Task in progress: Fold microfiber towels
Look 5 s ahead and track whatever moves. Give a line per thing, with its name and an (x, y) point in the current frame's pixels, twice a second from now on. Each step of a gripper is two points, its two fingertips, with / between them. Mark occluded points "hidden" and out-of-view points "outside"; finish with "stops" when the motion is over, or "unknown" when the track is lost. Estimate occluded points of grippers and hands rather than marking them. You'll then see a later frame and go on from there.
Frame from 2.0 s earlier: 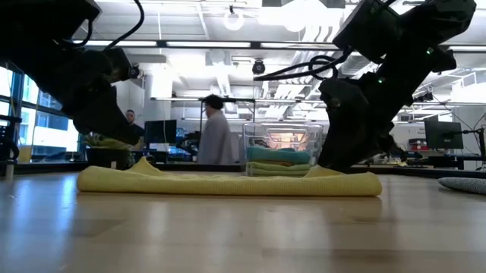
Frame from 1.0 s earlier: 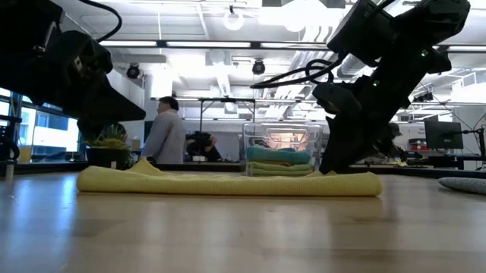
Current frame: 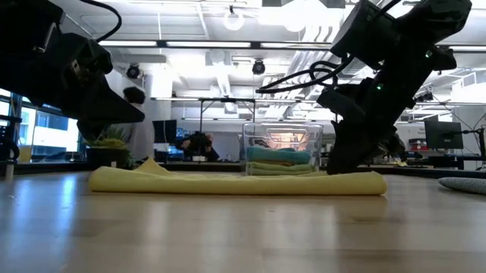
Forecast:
yellow microfiber towel: (237, 182) (237, 182) (237, 182) (236, 182) (228, 183) (221, 185) (219, 185) (219, 185) (219, 185) (217, 185) (214, 186)
robot's left gripper: (143, 118)/(143, 117) (154, 107)/(154, 107) (131, 126)/(131, 126) (126, 174)/(126, 174) (110, 191)/(110, 191) (118, 181)/(118, 181) (112, 126)/(112, 126) (159, 137)/(159, 137) (150, 162)/(150, 162) (136, 176)/(136, 176) (118, 171)/(118, 171)
robot's right gripper: (329, 174)/(331, 175) (321, 124)/(325, 131) (315, 156)/(315, 156) (316, 172)/(316, 172) (322, 178)/(322, 178) (311, 174)/(311, 174) (304, 152)/(304, 152) (321, 166)/(321, 166) (345, 178)/(345, 178) (397, 200)/(397, 200) (414, 191)/(414, 191)

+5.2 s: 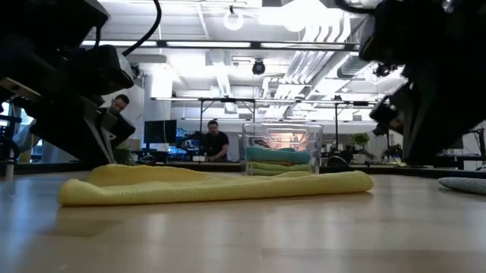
robot's left gripper: (112, 170)/(111, 170) (125, 156)/(125, 156) (127, 149)/(127, 149) (128, 149)/(128, 149) (129, 149)/(129, 149) (137, 131)/(137, 131) (128, 131)/(128, 131) (124, 131)/(124, 131) (126, 131)/(126, 131) (130, 134)/(130, 134) (125, 140)/(125, 140)
robot's right gripper: (410, 168)/(410, 168) (378, 136)/(378, 136) (388, 130)/(388, 130) (391, 141)/(391, 141) (355, 152)/(355, 152) (357, 159)/(357, 159) (350, 176)/(350, 176) (351, 177)/(351, 177) (348, 173)/(348, 173) (318, 179)/(318, 179) (354, 157)/(354, 157)

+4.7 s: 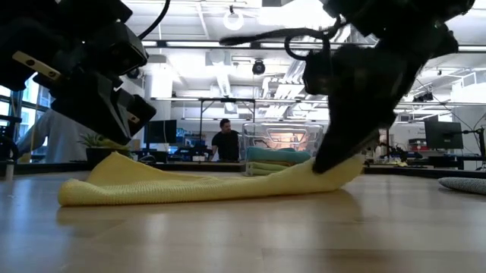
yellow microfiber towel: (212, 183) (213, 186) (218, 186) (223, 185) (226, 185) (227, 185) (227, 185) (229, 186) (234, 187) stops
robot's left gripper: (125, 141)/(125, 141) (127, 139)/(127, 139) (126, 141)/(126, 141) (125, 142)/(125, 142) (115, 171)/(115, 171) (107, 187)/(107, 187) (101, 180)/(101, 180) (121, 136)/(121, 136) (128, 178)/(128, 178) (125, 184)/(125, 184) (109, 165)/(109, 165)
robot's right gripper: (317, 172)/(317, 172) (323, 136)/(323, 136) (296, 185)/(296, 185) (293, 182)/(293, 182) (317, 150)/(317, 150) (341, 147)/(341, 147) (299, 152)/(299, 152) (295, 180)/(295, 180) (315, 187)/(315, 187) (335, 152)/(335, 152) (331, 182)/(331, 182)

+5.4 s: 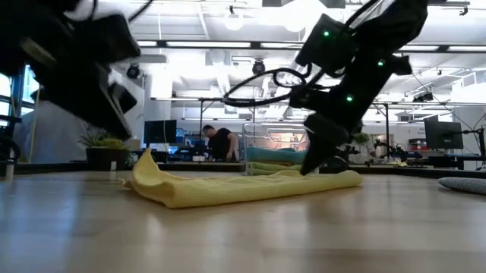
yellow microfiber towel: (235, 187) (239, 189) (257, 194) (312, 202) (295, 205) (295, 205) (290, 206) (270, 199) (262, 182) (262, 173) (263, 171)
robot's left gripper: (128, 135)/(128, 135) (138, 189)/(138, 189) (144, 201)/(144, 201) (198, 217)/(198, 217) (69, 119)/(69, 119) (61, 138)/(61, 138) (78, 102)/(78, 102) (105, 63)/(89, 55) (136, 110)/(70, 109) (180, 139)/(132, 155) (191, 148)/(122, 183)
robot's right gripper: (303, 174)/(303, 174) (299, 146)/(299, 146) (312, 127)/(310, 129) (399, 105)/(372, 121) outside/(418, 113) outside/(391, 199) (417, 248)/(406, 240) (385, 215)/(384, 214) (332, 135)/(331, 135) (300, 99)/(300, 99) (299, 98)/(299, 98)

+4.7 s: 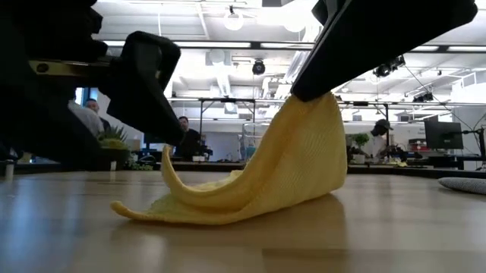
yellow microfiber towel: (262, 173) (264, 170) (265, 167) (256, 187) (257, 185) (272, 162) (289, 141) (271, 155) (235, 187) (220, 155) (224, 140)
robot's left gripper: (183, 137)/(117, 158) (179, 169)/(98, 217) (182, 195)/(144, 226) (151, 204)/(149, 206) (136, 161)/(135, 161) (154, 131)/(154, 131) (174, 98)/(174, 98) (161, 94)/(157, 90) (70, 150)/outside (86, 116)/(2, 121) (65, 72)/(63, 72)
robot's right gripper: (299, 98)/(299, 98) (299, 98)/(299, 98) (304, 97)/(304, 97) (318, 105)/(316, 105) (392, 111)/(337, 121) outside/(378, 146) (412, 197)/(358, 134) (377, 153)/(374, 150) (347, 171)/(347, 171) (297, 131)/(297, 130) (272, 100)/(272, 100)

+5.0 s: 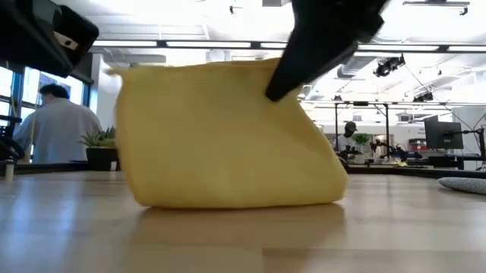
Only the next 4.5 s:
yellow microfiber towel: (224, 140) (249, 168) (248, 171) (248, 161) (247, 157) (246, 157) (247, 157) (245, 155) (247, 158) (249, 161)
robot's left gripper: (65, 72)/(63, 72) (92, 90)/(92, 90) (111, 93)/(111, 93) (165, 108)/(162, 105) (212, 98)/(196, 87) (223, 132)/(203, 127) (222, 124)/(207, 120) (229, 113)/(206, 102) (217, 131)/(195, 124) (199, 153)/(196, 153)
robot's right gripper: (272, 100)/(272, 100) (273, 133)/(273, 133) (268, 145)/(268, 145) (261, 126)/(261, 126) (255, 119)/(255, 119) (254, 118)/(254, 118) (256, 119)/(256, 119) (251, 117)/(251, 117) (256, 120)/(256, 120) (266, 127)/(266, 127)

